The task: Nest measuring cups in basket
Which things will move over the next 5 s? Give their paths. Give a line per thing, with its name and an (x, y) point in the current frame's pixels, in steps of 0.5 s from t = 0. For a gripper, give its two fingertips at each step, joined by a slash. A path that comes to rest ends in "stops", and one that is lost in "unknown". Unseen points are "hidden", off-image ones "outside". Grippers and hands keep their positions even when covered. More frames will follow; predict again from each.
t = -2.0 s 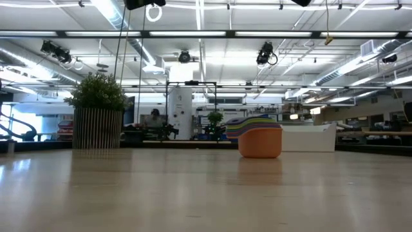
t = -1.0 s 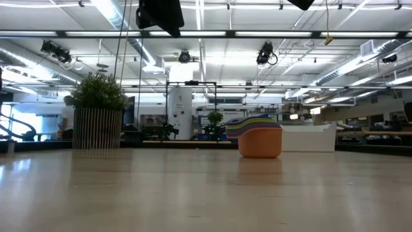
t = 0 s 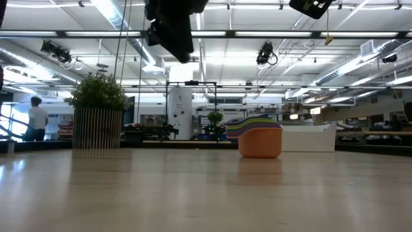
robot's left gripper: (185, 60)/(190, 50) (195, 71)/(201, 63) (195, 72)/(200, 65) (195, 72)/(200, 65) (195, 72)/(201, 65) (194, 72)/(202, 64) (194, 75)/(203, 68) (198, 76)/(207, 68) (209, 70)/(215, 64) (209, 91)/(214, 87) (215, 86)/(223, 76)
robot's right gripper: outside (333, 26)/(317, 36) (319, 67)/(305, 67) (294, 79)/(283, 78) (280, 101)/(271, 98) (277, 100)/(268, 98) (272, 84)/(264, 83) (300, 17)/(290, 20) outside stops

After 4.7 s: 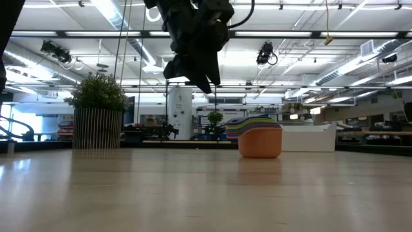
robot's left gripper: (209, 92)/(218, 84) (228, 79)/(237, 68) (233, 76)/(240, 65) (199, 84)/(199, 78) (178, 82)/(176, 74) (171, 44)/(167, 35) (158, 56)/(155, 45) stops
robot's right gripper: outside outside outside (324, 22)/(307, 30) (316, 46)/(299, 50) (308, 49)/(293, 53) (301, 47)/(287, 51) (290, 45)/(277, 49) (284, 29)/(270, 39) (269, 60)/(262, 62) (255, 50)/(249, 59)

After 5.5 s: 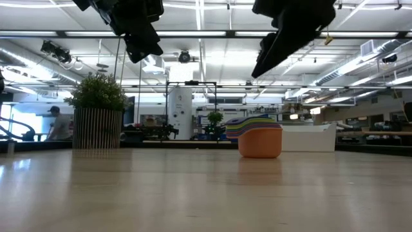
robot's left gripper: (161, 53)/(158, 41) (161, 53)/(158, 41) (163, 52)/(160, 40) (168, 47)/(165, 35) stops
robot's right gripper: (262, 67)/(253, 76) (268, 91)/(255, 90) (269, 122)/(254, 115) (259, 138)/(249, 129) (256, 135)/(250, 129) (260, 137)/(253, 130) (262, 138)/(254, 131) (262, 138)/(255, 132) (261, 138)/(255, 133) (260, 137)/(254, 132) (258, 136)/(253, 132)

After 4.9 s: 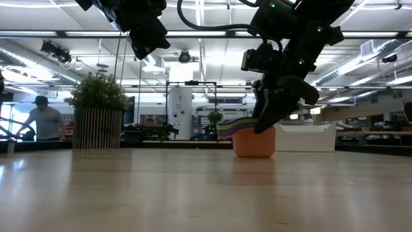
stack of colorful measuring cups: (250, 137) (249, 137) (249, 137) (249, 137) (252, 137) (254, 136) (254, 136) (255, 136) (255, 136) stops
robot's right gripper: (258, 136)/(253, 132) (257, 135)/(253, 132) (257, 135)/(252, 131) (255, 134)/(252, 131) (258, 130)/(254, 127) (261, 129)/(257, 127) (261, 128)/(259, 126) (266, 129)/(261, 127) (257, 118)/(253, 117) (269, 116)/(263, 115) (250, 88)/(250, 91)

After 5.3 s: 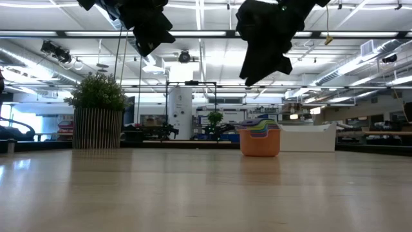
robot's right gripper: (241, 79)/(246, 85) (237, 78)/(245, 86) (248, 85)/(257, 93) (268, 95)/(269, 99) (292, 107)/(287, 109) (298, 107)/(283, 109) (282, 117)/(265, 114) (279, 126)/(262, 122) (273, 130)/(257, 126) (269, 134)/(253, 129) (269, 136)/(254, 129)

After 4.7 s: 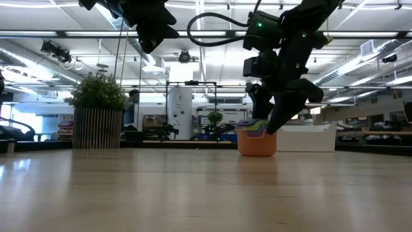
robot's right gripper: (268, 134)/(253, 129) (265, 136)/(252, 127) (262, 135)/(250, 124) (263, 135)/(251, 127) (265, 140)/(252, 132) (263, 139)/(252, 132) (261, 138)/(253, 133) (261, 138)/(255, 134) (261, 138)/(255, 134) (261, 134)/(255, 131) (260, 134)/(256, 131)

